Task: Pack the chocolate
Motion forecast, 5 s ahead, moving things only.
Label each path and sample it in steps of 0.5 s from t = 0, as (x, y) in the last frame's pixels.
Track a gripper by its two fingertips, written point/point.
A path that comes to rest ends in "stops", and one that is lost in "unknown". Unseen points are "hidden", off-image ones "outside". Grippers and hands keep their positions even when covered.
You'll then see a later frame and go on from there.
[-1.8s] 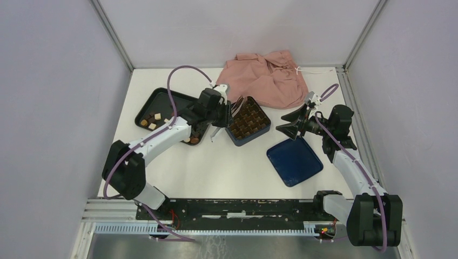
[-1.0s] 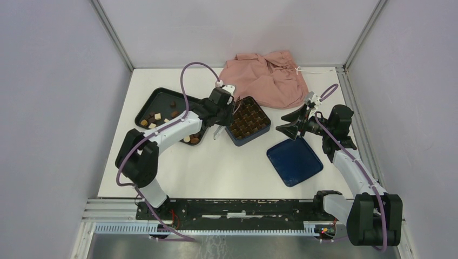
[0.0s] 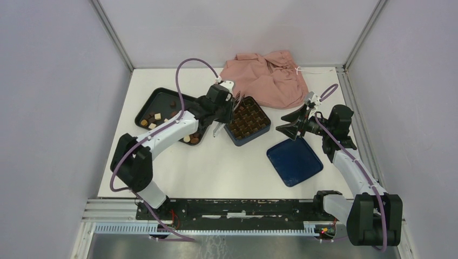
metal tongs: (228, 115) (203, 116) (182, 126) (177, 128) (176, 127) (177, 129) (179, 129) (179, 127) (189, 124) (219, 122) (234, 118)
white chocolate piece: hidden hidden hidden hidden hidden hidden hidden hidden (203, 102) (234, 102) (246, 100)
robot's left gripper: (227, 115)/(233, 117) (205, 115)/(212, 115) (178, 130)/(186, 129) (177, 136)/(184, 135) (175, 137)/(182, 136) (175, 138)/(183, 137) (177, 137)/(185, 136) (179, 136)/(185, 135) (188, 128)/(193, 127) (220, 125)/(224, 125) (234, 117)/(239, 118)

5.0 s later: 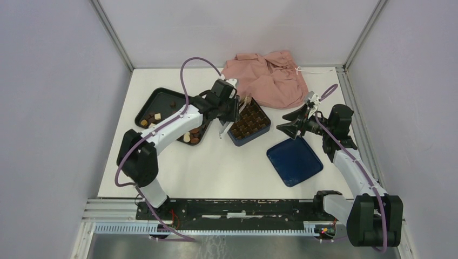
metal tongs: (235, 117) (237, 116) (239, 116) (240, 116) (236, 112) (231, 109) (186, 111) (170, 115) (166, 110) stops
robot's left gripper: (234, 117)/(239, 118) (236, 116)/(241, 117) (238, 117)/(243, 118) (238, 117)/(244, 118) (237, 116)/(244, 117) (233, 108)/(240, 109) (186, 113)/(194, 112) (168, 119)/(175, 116) (164, 114)/(171, 111) (166, 116)/(173, 113) (169, 116)/(176, 114)
robot's right gripper: (277, 126)/(283, 116) (286, 115)/(298, 108) (285, 117)/(296, 111) (284, 117)/(295, 111) (283, 118)/(294, 111) (281, 120)/(292, 112) (280, 123)/(289, 113) (279, 123)/(289, 113) (276, 124)/(285, 113) stops

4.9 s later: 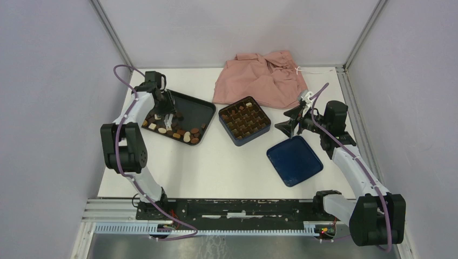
metal tongs: (169, 110) (170, 111) (174, 110) (206, 126) (215, 132) (217, 132) (218, 131) (216, 130) (213, 129) (210, 128) (187, 124)
robot's left gripper: (169, 116)/(176, 114) (169, 116)/(175, 114) (175, 113)/(181, 111) (207, 128)/(212, 127) (215, 134)/(221, 134) (217, 135)/(223, 135) (217, 133)/(223, 134) (217, 133)/(223, 134) (216, 133)/(223, 133) (211, 130)/(219, 130) (184, 124)/(192, 122)

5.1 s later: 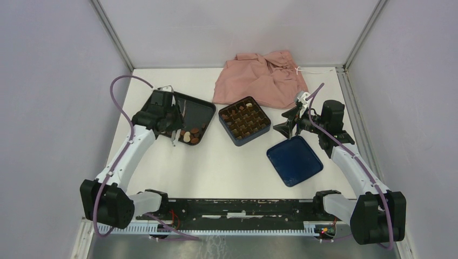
metal tongs: (179, 123) (177, 124) (176, 124) (176, 121) (177, 119) (188, 122) (207, 127) (215, 128) (221, 128) stops
dark chocolate piece: hidden hidden hidden hidden hidden (199, 103) (224, 107) (230, 110) (235, 110) stops
robot's left gripper: (177, 126)/(185, 124) (175, 134)/(182, 132) (174, 135)/(181, 134) (174, 130)/(182, 129) (176, 127)/(182, 126) (186, 126)/(192, 124) (212, 131)/(217, 131) (218, 132)/(224, 132) (222, 130)/(228, 130) stops

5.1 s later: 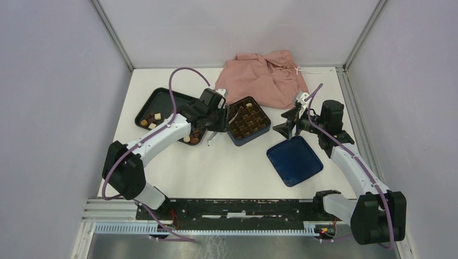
metal tongs: (224, 126) (219, 124) (206, 131) (192, 129) (175, 122) (172, 115) (172, 113) (172, 114) (174, 118) (177, 123) (182, 121)
brown chocolate piece: hidden hidden (175, 114) hidden hidden hidden hidden hidden hidden (189, 102) (196, 98)
robot's left gripper: (222, 128)/(229, 129) (217, 125)/(224, 126) (208, 132)/(215, 133) (187, 132)/(196, 132) (172, 124)/(180, 123) (169, 120)/(177, 119) (167, 122)/(175, 121) (170, 122)/(174, 122) (174, 118)/(178, 118) (179, 125)/(183, 125) (183, 123)/(187, 123)
robot's right gripper: (273, 127)/(281, 115) (273, 127)/(281, 115) (273, 129)/(280, 116) (273, 129)/(280, 117) (272, 130)/(279, 117) (272, 131)/(279, 119) (272, 132)/(278, 120) (272, 131)/(278, 119) (270, 131)/(277, 118) (259, 105)/(268, 93) (258, 107)/(266, 100)

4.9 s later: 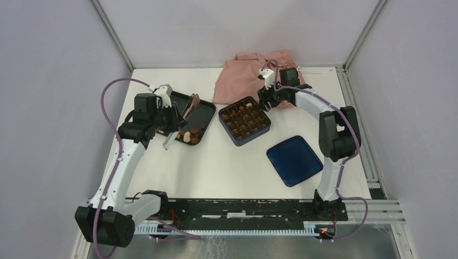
metal tongs: (181, 122) (187, 119) (191, 120) (195, 120) (203, 127) (210, 135) (215, 139) (215, 137) (215, 134) (207, 132) (184, 130)
blue chocolate box with compartments: (245, 121) (245, 121) (246, 120) (247, 119) (244, 126) (240, 133) (238, 137) stops
white chocolate piece: (249, 104) (249, 104) (247, 102) (245, 99) (242, 107) (238, 114) (236, 119) stops
dark chocolate piece: (237, 112) (237, 112) (236, 112) (235, 112) (233, 118) (230, 125) (228, 129) stops
brown chocolate piece: (195, 99) (202, 96) (208, 95) (215, 94) (222, 105) (230, 116) (235, 124) (236, 127) (238, 130) stops
robot's left gripper: (183, 123)/(187, 123) (188, 121)/(192, 121) (191, 121)/(195, 121) (198, 122)/(201, 123) (210, 134)/(214, 135) (215, 141)/(218, 142) (217, 144)/(220, 145) (218, 143)/(223, 144) (218, 142)/(224, 143) (209, 134)/(214, 135) (170, 133)/(177, 131)
robot's right gripper: (259, 107)/(267, 100) (258, 107)/(262, 104) (261, 104)/(261, 104) (256, 98)/(256, 98) (249, 112)/(249, 112) (244, 116)/(247, 114) (252, 106)/(260, 98) (258, 114)/(265, 105) (262, 115)/(269, 105) (263, 118)/(270, 106) (261, 121)/(267, 109)

